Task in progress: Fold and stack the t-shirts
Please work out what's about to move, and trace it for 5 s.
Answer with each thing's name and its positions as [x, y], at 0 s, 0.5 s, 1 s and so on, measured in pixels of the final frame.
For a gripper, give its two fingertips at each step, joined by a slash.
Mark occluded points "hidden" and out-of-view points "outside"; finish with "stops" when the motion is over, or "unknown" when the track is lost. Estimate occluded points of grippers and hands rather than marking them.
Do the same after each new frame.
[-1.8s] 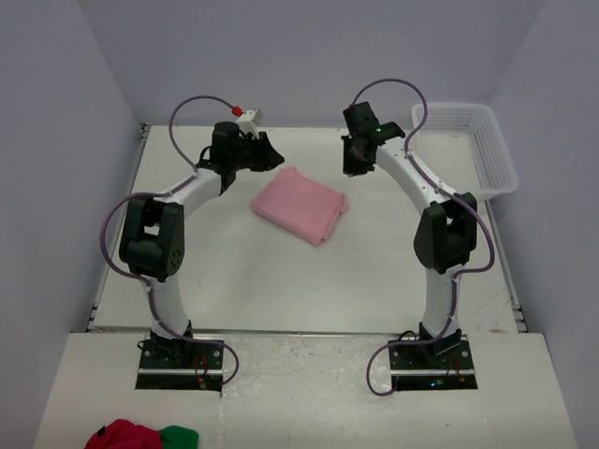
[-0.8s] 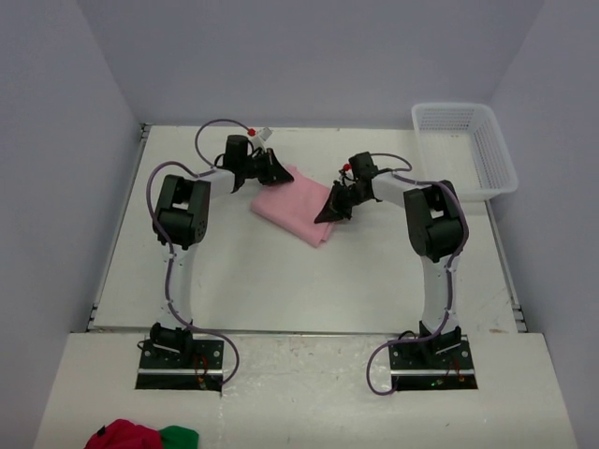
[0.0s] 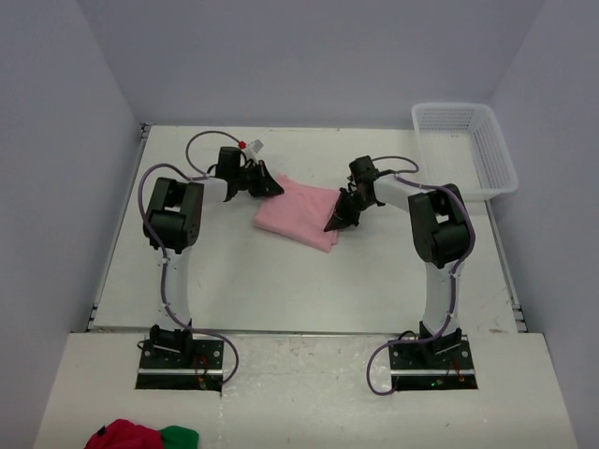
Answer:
robot's left gripper: [283, 192]/[283, 192] [278, 194]/[278, 194] [296, 197]/[296, 197] [291, 215]/[291, 215] [278, 238]/[278, 238] [277, 248]/[277, 248] [268, 258]/[268, 258] [258, 220]/[276, 219] [258, 220]/[272, 216] [258, 221]/[272, 217] [266, 222]/[279, 217]
robot's right gripper: [327, 230]/[327, 230] [335, 220]/[335, 220] [327, 173]/[327, 173] [329, 201]/[329, 201] [333, 200]/[333, 200] [334, 200]/[334, 200] [334, 200]/[334, 200] [333, 174]/[340, 176] [348, 194]/[359, 194] [358, 212]/[370, 208] [359, 214]/[371, 209]

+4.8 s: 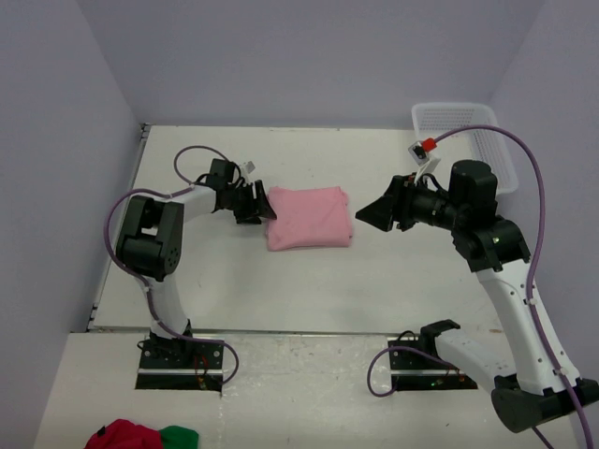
robot's left gripper: [262, 221]/[276, 217] [266, 222]/[279, 217] [254, 224]/[265, 217] [258, 223]/[268, 215] [258, 226]/[268, 217] [265, 218]/[266, 217] [290, 209]/[290, 209] [285, 224]/[285, 224] [283, 197]/[287, 195] [265, 205]/[280, 199] [251, 233]/[268, 225]
robot's right gripper: [358, 213]/[370, 209] [359, 214]/[371, 209] [359, 215]/[371, 210] [358, 216]/[370, 211] [358, 217]/[370, 211] [349, 221]/[349, 221] stops

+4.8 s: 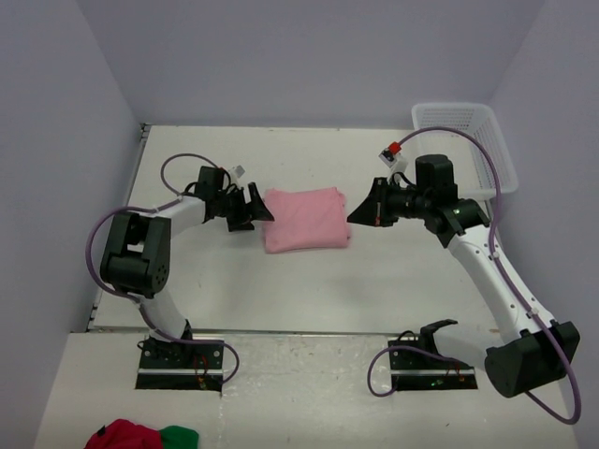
folded pink t-shirt: [306, 221] [306, 221] [319, 218] [332, 216] stops
robot's left gripper: [255, 227]/[273, 219] [255, 232]/[269, 224] [279, 223]/[294, 217] [296, 217]/[299, 216] [294, 216]/[306, 210] [276, 218]/[295, 211] [269, 229]/[286, 221] [268, 212]/[284, 206] [284, 217]/[288, 214] [322, 219]/[322, 219] [316, 228]/[316, 228]
robot's right gripper: [348, 218]/[348, 218] [349, 220]/[349, 220] [348, 221]/[348, 221] [350, 222]/[350, 222] [349, 225]/[349, 225] [347, 223]/[355, 225] [339, 223]/[353, 228] [359, 219]/[377, 227] [361, 218]/[361, 218] [326, 225]/[326, 225] [330, 236]/[330, 236]

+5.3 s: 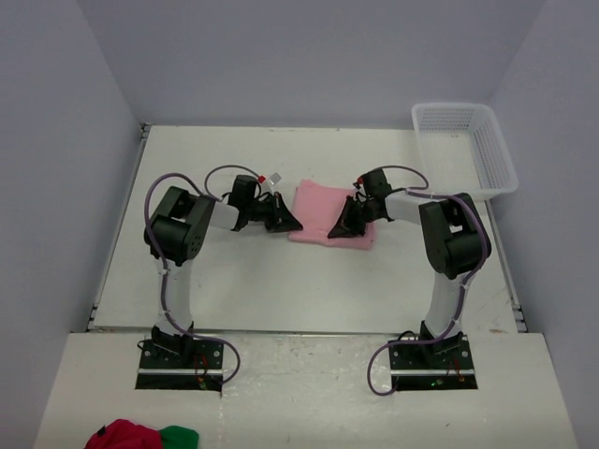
folded pink t-shirt: [333, 215] [335, 223] [336, 228] [336, 228] [337, 228] [377, 239] [376, 238] [311, 213] [253, 188] [229, 179] [206, 171]
robot's left gripper: [302, 227]/[302, 227] [288, 234]/[288, 234] [278, 211]/[286, 209] [272, 227]/[291, 221] [278, 224]/[296, 218] [340, 231]/[341, 231] [342, 228]/[342, 228] [279, 204]/[279, 204] [221, 182]/[221, 182] [178, 168]/[178, 168] [164, 160]/[164, 160]
robot's right gripper: [330, 238]/[330, 238] [330, 241]/[330, 241] [330, 231]/[330, 231] [341, 202]/[341, 202] [354, 202]/[354, 202] [371, 210]/[371, 210] [378, 222]/[378, 222] [372, 227]/[372, 227] [360, 236]/[360, 236] [354, 240]/[354, 240] [361, 244]/[361, 244]

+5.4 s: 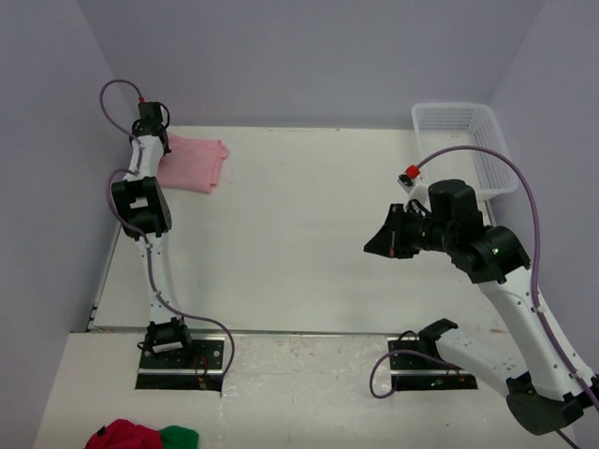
folded pink t-shirt: [185, 164] [183, 160] [182, 159] [182, 161] [182, 161] [181, 160] [180, 155] [175, 150] stops
robot's left gripper: [156, 154]/[156, 154] [152, 150]/[152, 149] [141, 156]/[163, 151] [148, 130]/[171, 124] [198, 179]/[198, 179] [202, 197]/[202, 197] [205, 184]/[205, 184] [200, 176]/[200, 176] [200, 177]/[200, 177] [228, 203]/[235, 201] [240, 193]/[264, 192]
robot's right gripper: [365, 247]/[365, 247] [365, 253]/[365, 253] [364, 260]/[364, 260] [366, 266]/[366, 266] [373, 272]/[373, 272] [375, 280]/[375, 280] [376, 283]/[376, 283] [373, 279]/[373, 279] [370, 277]/[370, 277] [367, 274]/[367, 274] [355, 240]/[364, 239]

